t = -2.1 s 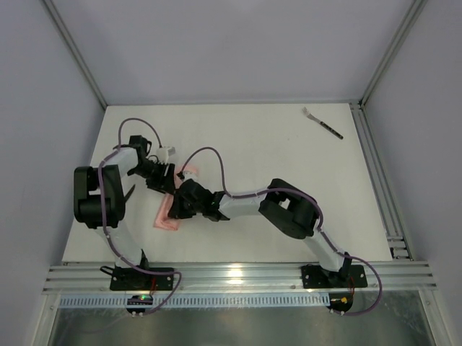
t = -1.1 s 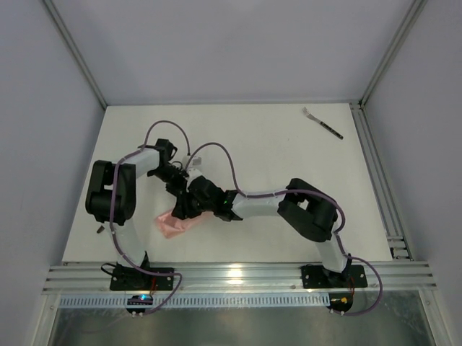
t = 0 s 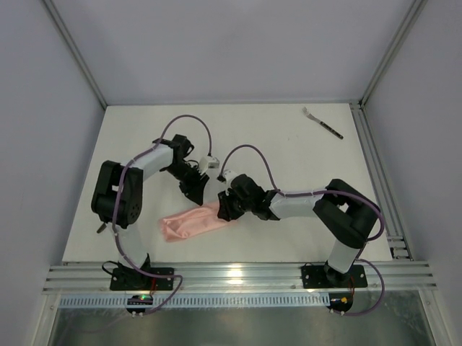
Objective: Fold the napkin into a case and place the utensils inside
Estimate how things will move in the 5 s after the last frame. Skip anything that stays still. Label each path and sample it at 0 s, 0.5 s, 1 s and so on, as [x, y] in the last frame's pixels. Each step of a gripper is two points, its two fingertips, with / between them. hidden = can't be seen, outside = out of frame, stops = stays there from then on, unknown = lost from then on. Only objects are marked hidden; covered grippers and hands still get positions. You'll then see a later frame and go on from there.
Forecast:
robot's left gripper: [200, 200]/[203, 204] [181, 204]/[186, 211] [170, 218]/[175, 224] [172, 224]/[172, 224] [172, 222]/[172, 222] [172, 222]/[172, 222] [173, 215]/[173, 215] [171, 216]/[171, 216] stops
robot's right gripper: [219, 216]/[222, 213] [218, 213]/[221, 212] [218, 212]/[221, 212] [216, 210]/[221, 207] [200, 207]/[206, 201] [198, 208]/[200, 205] [203, 208]/[203, 208] [203, 208]/[203, 208] [203, 209]/[209, 202] [213, 208]/[221, 200] [210, 219]/[218, 211]

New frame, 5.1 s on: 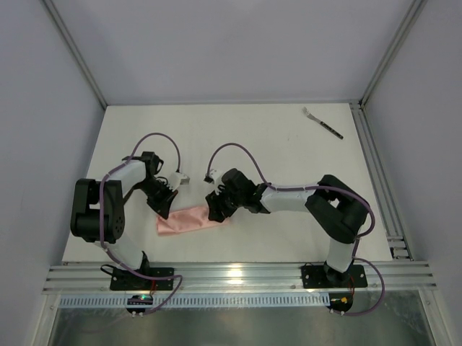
robot's left gripper: [167, 218]/[167, 218] [166, 211]/[168, 213] [192, 202]/[196, 210] [192, 207]/[197, 218] [194, 212]/[195, 215] [193, 219]/[193, 219] [196, 212]/[196, 212] stops
robot's right gripper: [210, 219]/[217, 211] [213, 217]/[213, 216] [214, 217]/[214, 217] [215, 218]/[215, 218] [218, 219]/[218, 219] [214, 223]/[216, 220] [212, 226]/[214, 222] [210, 227]/[213, 222] [214, 228]/[215, 228] [212, 226]/[215, 220] [223, 216]/[228, 206]

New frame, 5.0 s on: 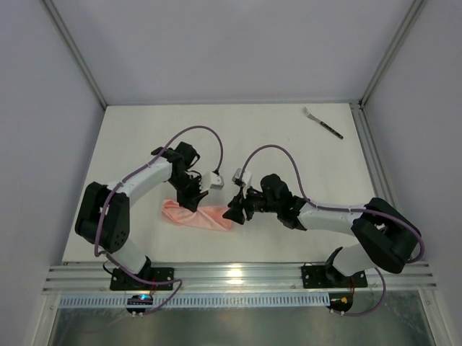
robot's right gripper: [223, 215]/[228, 206] [217, 218]/[222, 210] [215, 219]/[221, 212] [217, 215]/[221, 207] [212, 218]/[217, 210] [216, 217]/[220, 209] [235, 201]/[239, 192] [226, 223]/[229, 213] [225, 222]/[229, 212] [216, 217]/[221, 207] [227, 204]/[232, 197]

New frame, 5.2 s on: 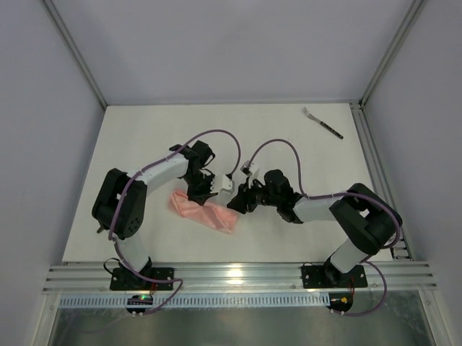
robot's right gripper: [227, 205]/[231, 201] [226, 215]/[230, 212] [225, 216]/[227, 214] [224, 216]/[224, 216] [219, 213]/[219, 213] [225, 217]/[225, 217] [214, 214]/[215, 214] [213, 212]/[214, 211] [216, 213]/[220, 209] [225, 203]/[232, 197] [219, 216]/[225, 205]

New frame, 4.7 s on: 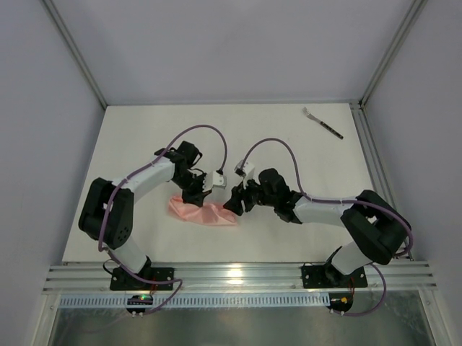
robot's right gripper: [224, 206]/[231, 197] [217, 221]/[224, 211] [212, 220]/[214, 218] [212, 219]/[215, 215] [216, 219]/[219, 216] [216, 219]/[217, 218] [217, 216]/[228, 204] [221, 212]/[225, 206] [221, 219]/[225, 215] [223, 216]/[223, 216] [222, 212]/[231, 205]

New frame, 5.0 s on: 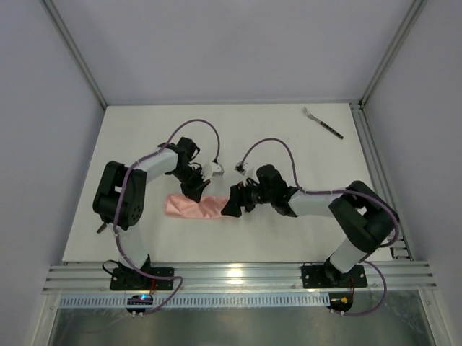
pink napkin: [199, 207] [202, 206] [204, 208] [207, 205] [214, 199] [234, 188] [241, 189] [238, 194] [236, 200] [237, 203] [238, 205]
robot's left gripper: [199, 201]/[199, 201] [201, 199]/[201, 199] [202, 201]/[202, 201] [202, 201]/[202, 201] [205, 191]/[205, 196] [195, 167]/[198, 172] [187, 169]/[190, 174] [211, 172]/[215, 175] [235, 175]/[237, 177] [230, 182]/[231, 183] [230, 183]/[231, 184]
robot's right gripper: [222, 212]/[231, 205] [218, 197]/[228, 183] [208, 202]/[215, 191] [208, 206]/[209, 204] [214, 198]/[214, 198] [237, 183]/[237, 183] [253, 191]/[253, 191] [235, 206]/[236, 206] [235, 208]/[235, 208] [234, 210]/[238, 199] [210, 237]/[221, 217]

